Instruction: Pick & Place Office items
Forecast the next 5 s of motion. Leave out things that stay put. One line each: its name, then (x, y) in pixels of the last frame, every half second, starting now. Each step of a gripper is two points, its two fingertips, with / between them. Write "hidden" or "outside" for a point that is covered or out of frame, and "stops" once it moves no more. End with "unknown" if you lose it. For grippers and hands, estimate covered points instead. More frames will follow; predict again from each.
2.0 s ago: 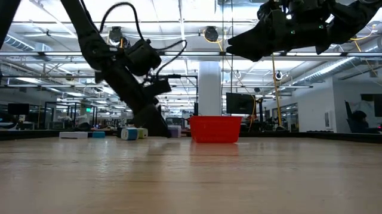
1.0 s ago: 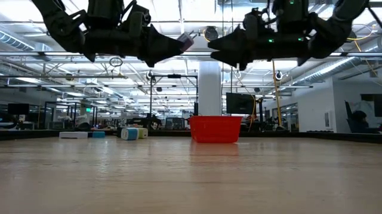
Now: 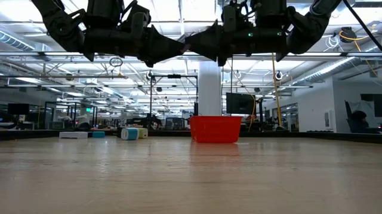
small purple box: (184, 44) (185, 44) (196, 54) (202, 99) hidden hidden hidden hidden hidden hidden hidden
robot's left gripper: (183, 51)/(183, 47) (184, 53)/(184, 48) (183, 61)/(183, 51) (183, 60)/(183, 52) (183, 60)/(183, 52) (183, 60)/(183, 52) (183, 59)/(183, 52) (183, 59)/(183, 52) (184, 58)/(183, 48) (172, 79)/(181, 69) (122, 107)/(136, 110)
robot's right gripper: (190, 43)/(191, 48) (189, 43)/(191, 48) (199, 53)/(202, 57) (208, 100)/(211, 101) (206, 113)/(209, 114) (208, 119)/(211, 120) (208, 123)/(211, 123) (206, 115)/(211, 116) (219, 61)/(220, 66) (242, 30)/(242, 35) (243, 36)/(243, 41)

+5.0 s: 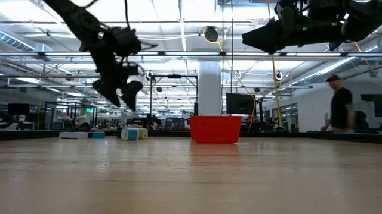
small black stapler: (124, 133) (124, 133) (124, 133) (124, 130) (145, 95) (165, 57) (167, 39) (163, 36) (162, 36) (162, 42) (188, 57)
robot's left gripper: (122, 107)/(136, 110) (116, 126)/(129, 128) (122, 135)/(133, 137) (127, 134)/(131, 135) (141, 103)/(145, 102) (170, 53)/(170, 44) (166, 44)/(165, 30) (165, 43)/(163, 30) (164, 43)/(163, 28) (165, 42)/(162, 23) (157, 9)/outside
robot's right gripper: (243, 36)/(243, 41) (242, 37)/(242, 41) (242, 37)/(242, 42) (242, 37)/(242, 42) (242, 41)/(242, 45) (226, 49)/(225, 50) (196, 41)/(195, 39) (175, 32)/(175, 29) (169, 36)/(168, 33) (170, 42)/(169, 40) (193, 65)/(193, 63)

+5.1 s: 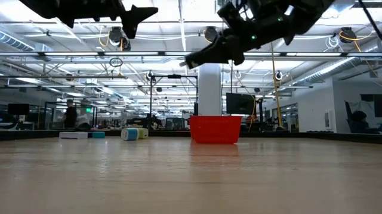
small black stapler: (194, 60) (212, 69) (214, 85) (217, 106) (218, 112) hidden hidden hidden hidden hidden hidden
robot's left gripper: (157, 9)/outside (158, 13)/outside (158, 13)/outside (158, 14)/outside (158, 13)/outside (158, 13)/outside (158, 14)/outside (158, 10)/outside (159, 13)/outside (149, 81)/(156, 72) (152, 68)/(157, 61)
robot's right gripper: (199, 61)/(199, 59) (215, 68)/(217, 68) (215, 83)/(219, 84) (219, 106)/(223, 106) (223, 111)/(226, 110) (220, 110)/(228, 110) (216, 73)/(220, 79) (228, 42)/(225, 54) (229, 44)/(226, 55) stops

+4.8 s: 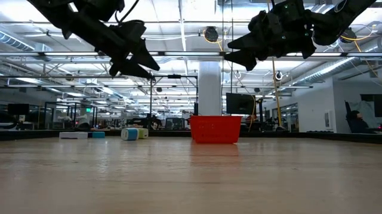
flat white box: (73, 135) (73, 135) (73, 135) (73, 135) (73, 135) (73, 135) (90, 135) (91, 136) stops
robot's left gripper: (152, 76)/(159, 69) (128, 46)/(132, 39) (113, 59)/(117, 51) (113, 73)/(119, 65) (100, 92)/(109, 85) (69, 123)/(84, 122) (72, 138)/(88, 137) (91, 120)/(101, 117) (87, 130)/(95, 131) (90, 131)/(98, 131) (91, 129)/(97, 129)
robot's right gripper: (229, 46)/(226, 57) (230, 47)/(227, 58) (255, 42)/(253, 52) (271, 55)/(269, 63) (273, 59)/(270, 67) (272, 59)/(270, 67) (272, 61)/(271, 68) (272, 64)/(271, 71) stops

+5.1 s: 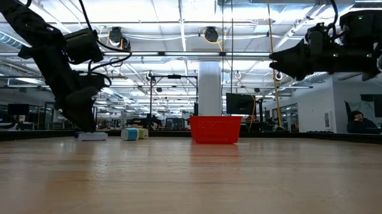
flat white box: (93, 137) (94, 137) (95, 137) (95, 137) (95, 137) (96, 137) (102, 130) (126, 97) (145, 75) (159, 67) (167, 68)
robot's left gripper: (90, 130)/(96, 131) (88, 135)/(94, 137) (94, 126)/(99, 129) (88, 134)/(92, 136) (86, 136)/(92, 138) (90, 142)/(97, 144) (98, 136)/(102, 137) (133, 95)/(132, 100) (148, 71)/(148, 78) (162, 66)/(163, 73) (165, 59)/(167, 64)
robot's right gripper: (271, 60)/(271, 68) (273, 50)/(270, 60) (273, 46)/(270, 55) (275, 37)/(271, 47) (273, 43)/(268, 55) (270, 51)/(266, 60) (246, 70)/(249, 74) (197, 68)/(204, 79) (164, 62)/(170, 78) (162, 56)/(165, 70) (165, 62)/(166, 66)

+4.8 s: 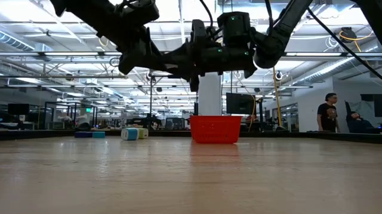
flat white box: (164, 67) (171, 69) (190, 73) (207, 88) (218, 115) (219, 131) (220, 135) stops
robot's left gripper: (165, 60)/(166, 66) (164, 52)/(172, 57) (146, 65)/(152, 67) (118, 58)/(124, 51) (121, 59)/(124, 50) (120, 59)/(124, 50) (120, 59)/(124, 50) (121, 63)/(124, 46) (106, 87)/(122, 77) (71, 118)/(94, 118) (75, 135)/(97, 138)
robot's right gripper: (163, 60)/(164, 66) (172, 68)/(172, 70) (176, 60)/(176, 63) (224, 92)/(224, 91) (221, 117)/(221, 115) (217, 112)/(217, 111) (215, 55)/(213, 59) (222, 41)/(221, 44) (229, 44)/(229, 46) (233, 39)/(236, 44) (233, 42)/(236, 48)

